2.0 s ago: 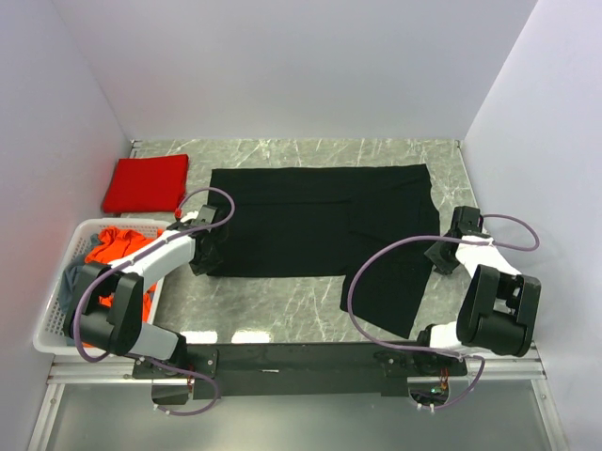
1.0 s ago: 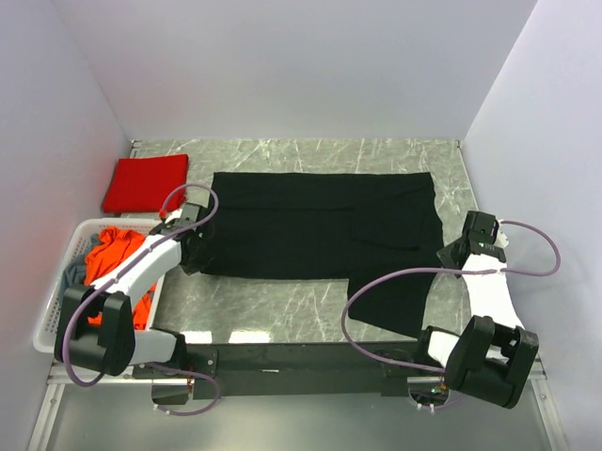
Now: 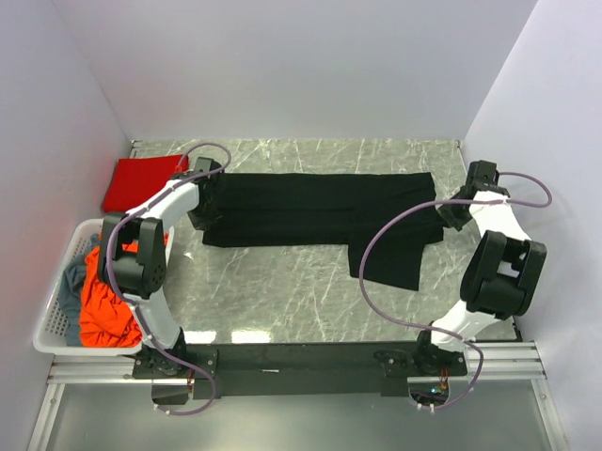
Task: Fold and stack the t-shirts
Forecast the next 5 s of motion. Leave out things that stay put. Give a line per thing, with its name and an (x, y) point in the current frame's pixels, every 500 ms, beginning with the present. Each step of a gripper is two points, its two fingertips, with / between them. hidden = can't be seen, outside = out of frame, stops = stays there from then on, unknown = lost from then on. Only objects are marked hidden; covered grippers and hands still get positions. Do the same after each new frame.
robot's left gripper: (206, 229)/(206, 229) (204, 226)/(204, 226) (205, 222)/(205, 222) (185, 220)/(209, 207) (176, 234)/(204, 217) (179, 235)/(207, 220) (186, 231)/(214, 217) (186, 231)/(214, 217) (188, 233)/(216, 220) (198, 238)/(225, 224) (206, 239)/(226, 227)
robot's right gripper: (439, 223)/(439, 223) (436, 225)/(436, 225) (435, 226)/(435, 226) (438, 213)/(445, 221) (401, 254)/(413, 261) (396, 261)/(408, 268) (397, 267)/(397, 267) (396, 208)/(396, 208) (403, 179)/(403, 179) (402, 188)/(412, 194) (419, 227)/(426, 233)

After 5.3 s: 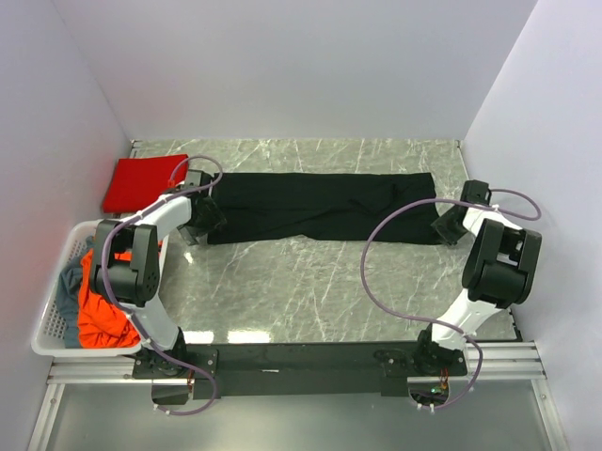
robot's left gripper: (199, 242)/(219, 230) (199, 243)/(220, 229) (212, 238)/(212, 238) (197, 247)/(212, 238) (198, 244)/(214, 233) (210, 250)/(216, 245) (212, 243)/(212, 243) (211, 235)/(213, 234) (210, 237)/(214, 234) (210, 231)/(215, 228) (215, 225)/(215, 225)
robot's right gripper: (433, 233)/(439, 240) (433, 228)/(438, 236) (439, 240)/(439, 240) (447, 243)/(449, 246) (420, 232)/(429, 239) (395, 241)/(405, 247) (393, 245)/(403, 251) (392, 247)/(401, 252) (390, 248)/(399, 253) stops

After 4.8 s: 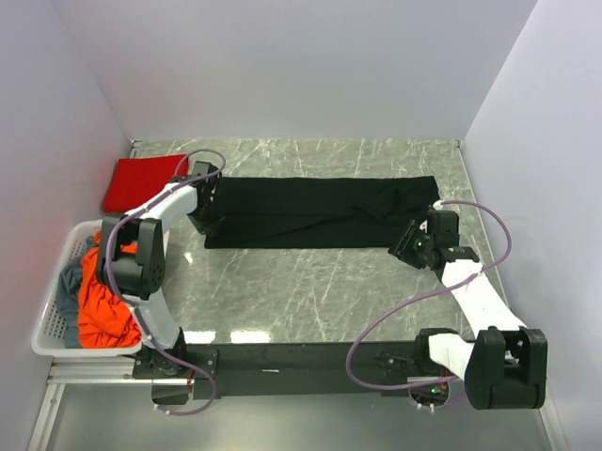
black t-shirt: (325, 213) (325, 213) (325, 213) (325, 213) (325, 213) (325, 213) (327, 213) (327, 227) (324, 237) stops
robot's left gripper: (214, 233)/(214, 233) (213, 213)/(213, 213) (215, 216)/(216, 215) (201, 216)/(221, 200) (196, 243)/(219, 225) (201, 247)/(221, 232) (212, 240)/(212, 240) (238, 277)/(238, 277) (235, 325)/(251, 315) (239, 257)/(251, 252) (241, 259)/(250, 256)
robot's right gripper: (390, 251)/(398, 256) (381, 247)/(389, 251) (387, 239)/(395, 244) (432, 236)/(441, 248) (442, 239)/(448, 255) (437, 234)/(441, 247) (443, 242)/(443, 242) (451, 216)/(451, 216) (429, 190)/(434, 195) (417, 201)/(423, 207) (395, 217)/(399, 223)

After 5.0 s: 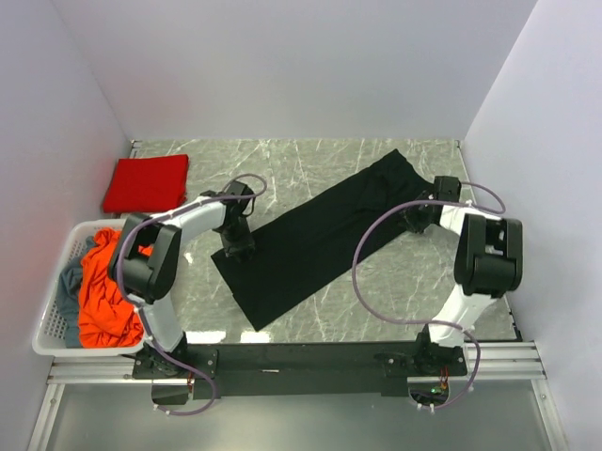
black t-shirt: (322, 241) (327, 264) (325, 280) stops
robot's left gripper: (241, 261)/(250, 258) (261, 313)/(271, 310) (262, 324)/(286, 320) (239, 247)/(263, 238) (222, 239)/(247, 230) (223, 239)/(247, 230) (223, 239)/(247, 230) (223, 239)/(248, 230) (224, 239)/(248, 230) (224, 238)/(248, 230) (234, 241)/(260, 235)
robot's right gripper: (395, 217)/(399, 223) (377, 191)/(381, 196) (362, 190)/(368, 194) (358, 182)/(365, 189) (352, 191)/(358, 199) (350, 188)/(353, 193) (352, 173)/(352, 173) (355, 171)/(359, 174) (362, 186)/(366, 189) (352, 221)/(355, 223) (368, 200)/(375, 205)

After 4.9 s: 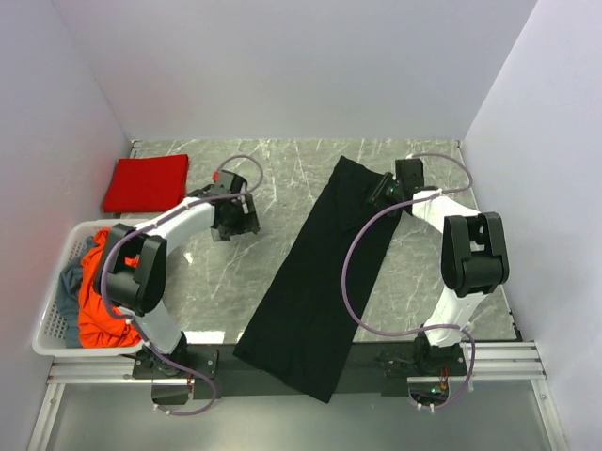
black t-shirt: (325, 280) (325, 280) (323, 272) (320, 263) (320, 263) (320, 259) (320, 254) stops
robot's left gripper: (231, 239)/(256, 232) (221, 238)/(248, 233) (214, 237)/(240, 231) (211, 239)/(237, 232) (213, 237)/(239, 230) (214, 236)/(240, 229) (214, 237)/(240, 230) (229, 265)/(257, 259) (242, 319)/(267, 316) (245, 331)/(266, 330) (246, 332)/(264, 330)
robot's right gripper: (366, 203)/(373, 208) (366, 209)/(374, 214) (346, 186)/(354, 189) (325, 177)/(332, 179) (345, 177)/(353, 181) (345, 204)/(352, 208) (340, 183)/(347, 186) (359, 216)/(370, 221) (356, 323)/(369, 325) (351, 349)/(364, 351) (352, 350)/(356, 351)

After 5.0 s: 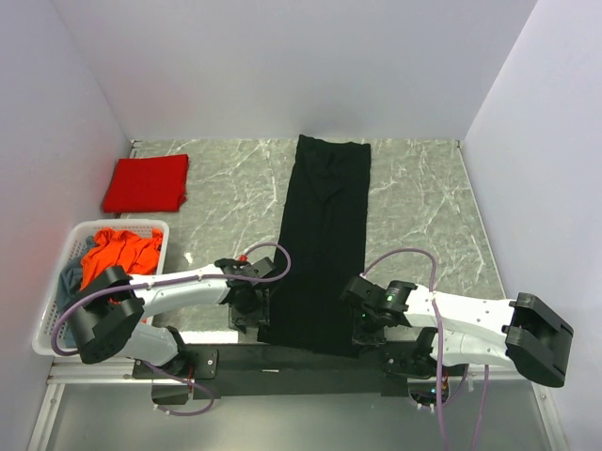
black t-shirt: (321, 250) (319, 252) (320, 241) (321, 227) (322, 214) (322, 211) (322, 211) (322, 211) (322, 211) (320, 215) (319, 220)
robot's left gripper: (246, 332)/(264, 330) (260, 337)/(261, 337) (260, 339)/(260, 339) (269, 254)/(269, 254) (276, 217)/(276, 217) (277, 218)/(277, 218) (261, 219)/(280, 216) (279, 236)/(289, 235) (286, 263)/(293, 262) (286, 264)/(291, 263) (287, 276)/(292, 275)
robot's right gripper: (352, 350)/(356, 351) (353, 351)/(353, 351) (357, 344)/(357, 344) (362, 265)/(362, 265) (365, 232)/(365, 232) (362, 229)/(362, 229) (361, 226)/(370, 227) (331, 226)/(332, 226) (319, 239)/(319, 239) (319, 222)/(319, 222) (333, 180)/(336, 180)

